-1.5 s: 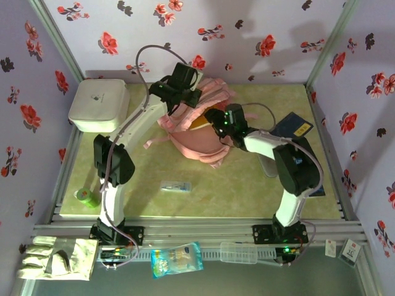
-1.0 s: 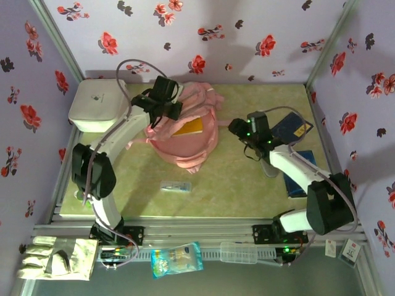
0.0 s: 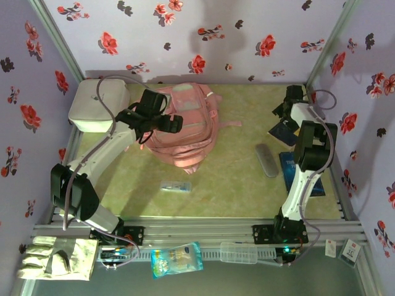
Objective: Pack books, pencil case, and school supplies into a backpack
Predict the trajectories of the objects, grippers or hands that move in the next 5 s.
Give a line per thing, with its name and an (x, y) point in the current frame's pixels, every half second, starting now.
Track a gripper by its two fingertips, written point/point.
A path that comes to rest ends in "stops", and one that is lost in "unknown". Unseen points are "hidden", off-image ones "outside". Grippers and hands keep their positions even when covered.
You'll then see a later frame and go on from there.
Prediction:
navy book with yellow label: (291, 129) (273, 131) (256, 133) (241, 138) (237, 153) (237, 153) (237, 153) (237, 152) (237, 152) (238, 150) (239, 140)
robot's left gripper: (154, 116)/(177, 120) (158, 117)/(180, 120) (170, 113)/(191, 116) (184, 116)/(204, 120) (198, 121)/(217, 125) (220, 137)/(234, 141) (224, 147)/(234, 150) (224, 150)/(231, 153) (225, 150)/(230, 152) (225, 150)/(230, 152) (223, 146)/(230, 149)
robot's right gripper: (279, 114)/(290, 125) (270, 115)/(281, 125) (238, 113)/(249, 120) (227, 130)/(238, 136) (230, 140)/(242, 146) (244, 149)/(253, 153) (244, 150)/(252, 155) (244, 151)/(254, 156) (242, 152)/(251, 157) (245, 148)/(250, 150) (249, 144)/(249, 145)

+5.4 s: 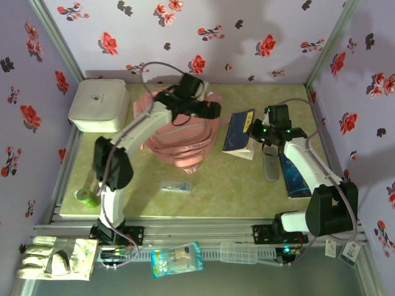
navy book with yellow label: (239, 133) (219, 115) (212, 115) (191, 101) (185, 85) (183, 79) (180, 80) (198, 89) (225, 98) (233, 102) (241, 107)
robot's left gripper: (201, 110)/(218, 111) (202, 117)/(216, 110) (208, 112)/(210, 111) (187, 97)/(188, 96) (181, 82)/(181, 81) (178, 77)/(178, 76) (175, 79)/(175, 77) (159, 101)/(166, 91) (168, 116)/(187, 113) (181, 123)/(198, 133) (178, 125)/(193, 140)
robot's right gripper: (248, 129)/(249, 130) (231, 113)/(231, 114) (228, 114)/(231, 117) (221, 108)/(231, 119) (196, 100)/(201, 113) (191, 85)/(190, 96) (191, 88)/(191, 91) (209, 95)/(210, 96) (236, 101)/(237, 102) (246, 109)/(248, 111) (245, 109)/(247, 110)

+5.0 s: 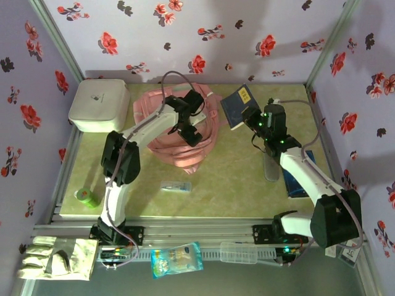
navy book with yellow label: (241, 107) (240, 107) (239, 110) (242, 112) (240, 113) (215, 123) (194, 120) (187, 116) (186, 117) hidden hidden
robot's left gripper: (178, 125)/(193, 140) (181, 127)/(191, 139) (184, 128)/(190, 134) (188, 126)/(188, 126) (182, 103)/(182, 103) (181, 99)/(181, 99) (179, 94)/(179, 94) (177, 93)/(178, 94) (177, 94)/(177, 94) (176, 112)/(183, 115) (167, 109)/(188, 116)
robot's right gripper: (245, 109)/(247, 110) (244, 109)/(246, 110) (244, 112)/(245, 113) (244, 113)/(245, 114) (248, 116)/(249, 117) (216, 125)/(217, 126) (197, 116)/(198, 118) (187, 111)/(190, 115) (193, 115)/(198, 124) (238, 118)/(252, 131) (280, 130)/(296, 146)

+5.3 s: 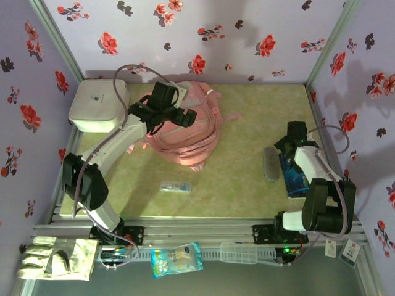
blue Little Prince book: (301, 174) (293, 160) (284, 146) (276, 132) (275, 132) (269, 133) (259, 135) (249, 138) stops
robot's left gripper: (170, 105)/(191, 112) (173, 104)/(194, 111) (178, 107)/(199, 114) (194, 110)/(213, 111) (205, 120)/(224, 119) (217, 121)/(235, 122) (220, 128)/(237, 130) (230, 132)/(242, 135) (230, 138)/(240, 142) (229, 141)/(238, 145) (229, 142)/(237, 145)
robot's right gripper: (284, 147)/(299, 163) (282, 151)/(294, 168) (274, 121)/(285, 137) (264, 115)/(274, 130) (270, 121)/(282, 135) (254, 125)/(266, 135) (242, 133)/(253, 141) (257, 136)/(267, 144) (258, 143)/(265, 149) (255, 143)/(262, 148) (254, 140)/(260, 144)

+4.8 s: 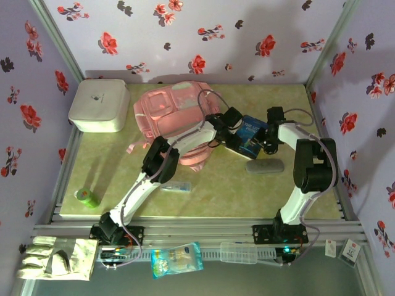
blue Little Prince book: (248, 138) (248, 137) (248, 136) (248, 129) (238, 113) (212, 110) (199, 123) (200, 124) (200, 124) (202, 124) (199, 118)
robot's left gripper: (229, 141)/(237, 145) (229, 142)/(237, 145) (228, 140)/(237, 145) (211, 110)/(228, 113) (188, 114)/(205, 110) (181, 118)/(194, 108) (176, 123)/(190, 114) (181, 129)/(190, 123) (188, 130)/(194, 125) (191, 127)/(194, 125) (193, 123)/(194, 122)
robot's right gripper: (253, 141)/(260, 146) (255, 140)/(259, 143) (258, 140)/(258, 140) (254, 125)/(254, 125) (248, 105)/(248, 105) (219, 106)/(219, 106) (213, 120)/(219, 124) (214, 123)/(221, 127) (214, 128)/(219, 131) (215, 130)/(220, 132) (216, 129)/(225, 133)

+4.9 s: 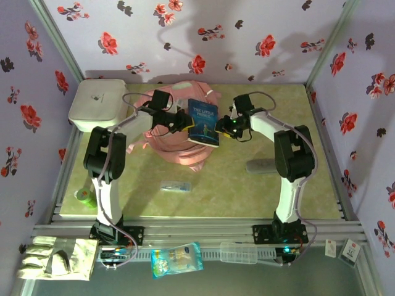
blue Little Prince book: (203, 123) (182, 100) (173, 88) (173, 83) (172, 79) (175, 81) (195, 93) (211, 96) (228, 100) (238, 102) (238, 103)
robot's left gripper: (193, 124)/(194, 124) (172, 104)/(173, 103) (165, 94)/(166, 93) (167, 88)/(167, 87) (166, 86)/(167, 85) (166, 89)/(167, 86) (157, 114)/(170, 104) (174, 119)/(194, 124) (185, 130)/(197, 142) (187, 131)/(195, 140) (190, 129)/(192, 131)
robot's right gripper: (215, 130)/(222, 133) (220, 114)/(231, 122) (198, 103)/(207, 113) (186, 96)/(188, 106) (185, 91)/(185, 98) (186, 90)/(186, 91) (214, 100)/(214, 101) (237, 100)/(238, 101) (241, 106)/(242, 108) stops

